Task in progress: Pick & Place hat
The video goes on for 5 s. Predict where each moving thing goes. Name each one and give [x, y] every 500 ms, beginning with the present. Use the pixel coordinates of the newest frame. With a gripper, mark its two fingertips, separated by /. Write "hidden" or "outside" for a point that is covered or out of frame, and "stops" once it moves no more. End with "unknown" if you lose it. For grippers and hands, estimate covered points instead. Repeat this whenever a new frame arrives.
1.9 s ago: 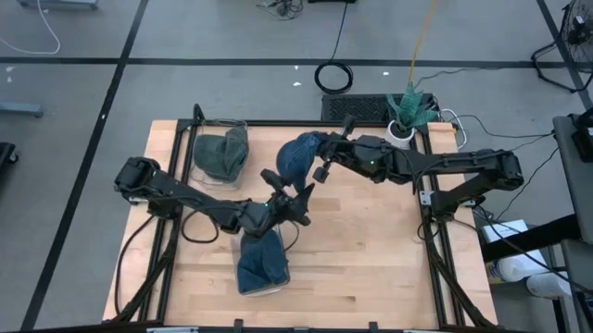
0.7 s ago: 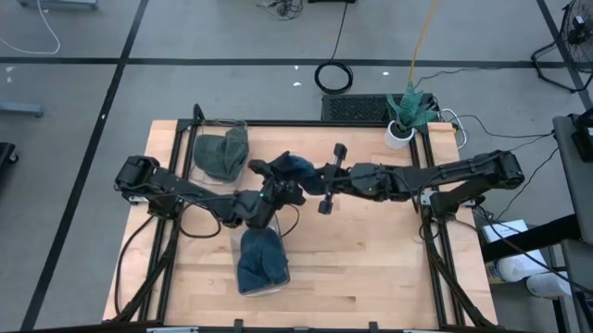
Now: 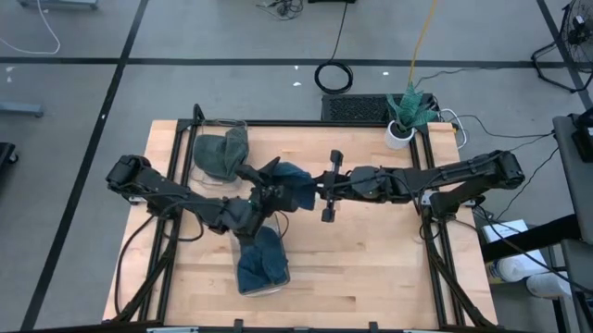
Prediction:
blue baseball cap: [293, 185] [292, 191] [292, 194] [294, 200] [296, 209] [296, 213] [289, 216] [277, 224] [265, 231] [256, 237] [262, 244]
robot's left gripper: [279, 156]/[287, 163] [294, 163]/[299, 169] [304, 176]/[307, 184] [302, 179]/[305, 187] [301, 191]/[303, 211] [306, 194]/[307, 210] [302, 193]/[302, 194] [287, 184]/[287, 185] [259, 212]/[259, 212] [252, 227]/[252, 227] [259, 238]/[259, 239]
robot's right gripper: [302, 184]/[302, 184] [302, 184]/[302, 184] [303, 192]/[303, 192] [305, 195]/[305, 195] [307, 213]/[307, 213] [306, 214]/[306, 214] [308, 214]/[308, 214] [308, 195]/[309, 187] [314, 193]/[316, 177] stops

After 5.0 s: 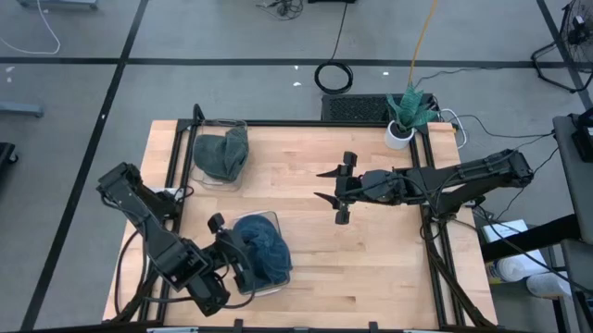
robot's left gripper: [259, 238]/[259, 239] [262, 245]/[262, 245] [261, 245]/[261, 245] [258, 241]/[259, 241] [253, 236]/[253, 237] [242, 227]/[242, 227] [244, 221]/[245, 222] [251, 220]/[258, 230] [251, 209]/[264, 232] [245, 216]/[258, 240] [244, 209]/[259, 232]
robot's right gripper: [315, 192]/[317, 177] [315, 192]/[317, 177] [315, 191]/[317, 177] [315, 191]/[317, 177] [315, 191]/[317, 177] [315, 191]/[317, 177] [314, 203]/[315, 188] [310, 225]/[309, 206] [295, 249]/[292, 229] [291, 250]/[288, 230] [284, 252]/[281, 231]

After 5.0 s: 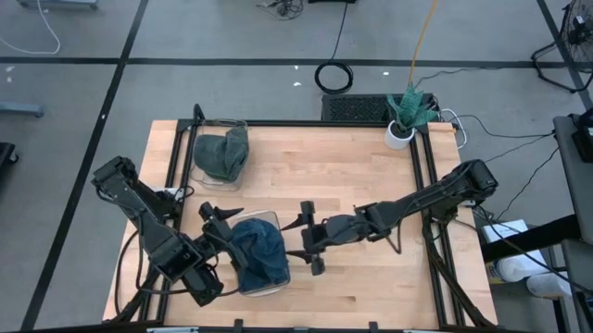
blue baseball cap: [258, 248] [258, 246] [257, 248] [257, 250] [258, 250] [258, 249] [258, 249] [258, 249] [264, 248] [269, 247] [271, 245]
robot's left gripper: [244, 209]/[259, 232] [245, 207]/[260, 229] [245, 207]/[260, 230] [240, 213]/[253, 238] [240, 213]/[254, 238] [241, 216]/[253, 241] [237, 239]/[244, 264] [209, 237]/[222, 254] [213, 229]/[228, 245] [221, 215]/[236, 231] [221, 209]/[236, 224]
robot's right gripper: [284, 252]/[281, 231] [274, 252]/[271, 232] [271, 245]/[271, 243] [281, 256]/[281, 256] [277, 247]/[277, 246] [287, 254]/[281, 239] [294, 257]/[285, 237] [295, 257]/[287, 237] [295, 257]/[287, 237] [295, 257]/[287, 237] [298, 253]/[291, 233]

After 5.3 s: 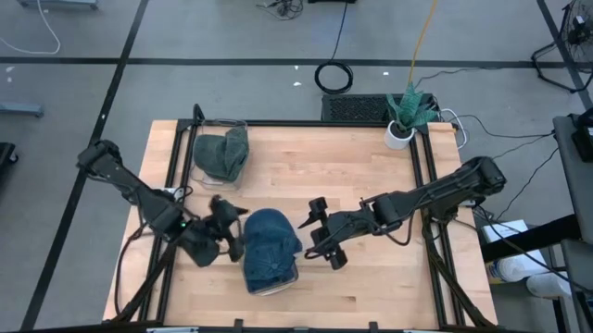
blue baseball cap: [271, 245] [275, 246] [270, 253] [266, 256] [265, 256] [265, 257] [258, 264] [254, 261] stops
clear plastic bin with blue cap: [266, 253] [266, 253] [261, 260] [258, 264] stops
robot's left gripper: [249, 211]/[259, 232] [270, 228]/[277, 248] [265, 234]/[270, 254] [261, 219]/[264, 243] [260, 217]/[263, 241] [260, 216]/[263, 240] [260, 212]/[265, 235] [260, 212]/[265, 235] [260, 212]/[266, 236] [262, 232]/[264, 255] [259, 247]/[258, 272]
robot's right gripper: [306, 250]/[299, 229] [313, 249]/[306, 228] [314, 244]/[308, 224] [303, 258]/[296, 239] [290, 263]/[284, 248] [285, 256]/[285, 256] [268, 271]/[268, 271] [265, 271]/[265, 271] [264, 264]/[264, 264] stops

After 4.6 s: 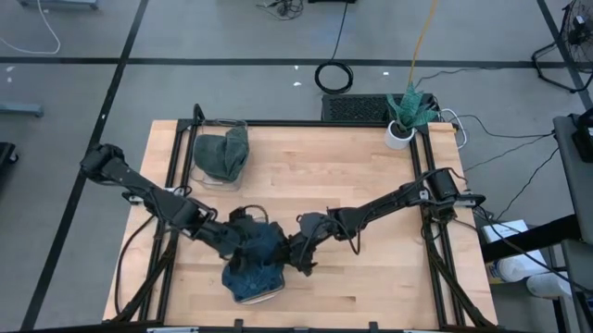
blue baseball cap: [254, 260] [254, 259] [249, 247] [242, 244] [235, 243] [230, 243] [233, 244] [233, 242] [228, 236] [239, 250] [241, 252]
clear plastic bin with blue cap: [255, 261] [255, 261] [247, 249] [238, 245] [231, 244] [225, 243] [228, 245] [228, 244] [225, 236] [236, 250] [237, 253]
robot's left gripper: [261, 237]/[262, 260] [259, 245]/[259, 269] [249, 235]/[257, 255] [239, 232]/[250, 250] [220, 226]/[235, 240] [216, 230]/[232, 244] [230, 234]/[238, 252] [232, 234]/[231, 256] [227, 226]/[226, 248] [237, 238]/[232, 260] [246, 245]/[242, 268]
robot's right gripper: [265, 265]/[265, 265] [266, 264]/[266, 264] [263, 255]/[263, 254] [270, 250]/[269, 248] [280, 230]/[279, 228] [296, 217]/[296, 214] stops

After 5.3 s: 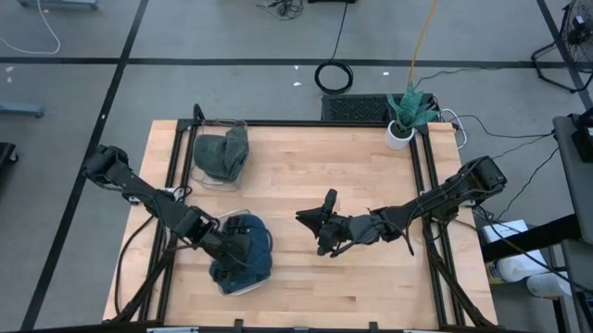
robot's left gripper: [251, 246]/[246, 270] [263, 239]/[255, 267] [236, 189]/[232, 219] [222, 172]/[222, 195] stops
robot's right gripper: [296, 216]/[297, 213] [300, 213]/[301, 210] [319, 209]/[319, 206] [339, 193]/[339, 189] [360, 179]/[361, 176] [370, 179]/[370, 176] [372, 168]/[373, 166] [368, 177]/[368, 174] [366, 191]/[366, 188] stops

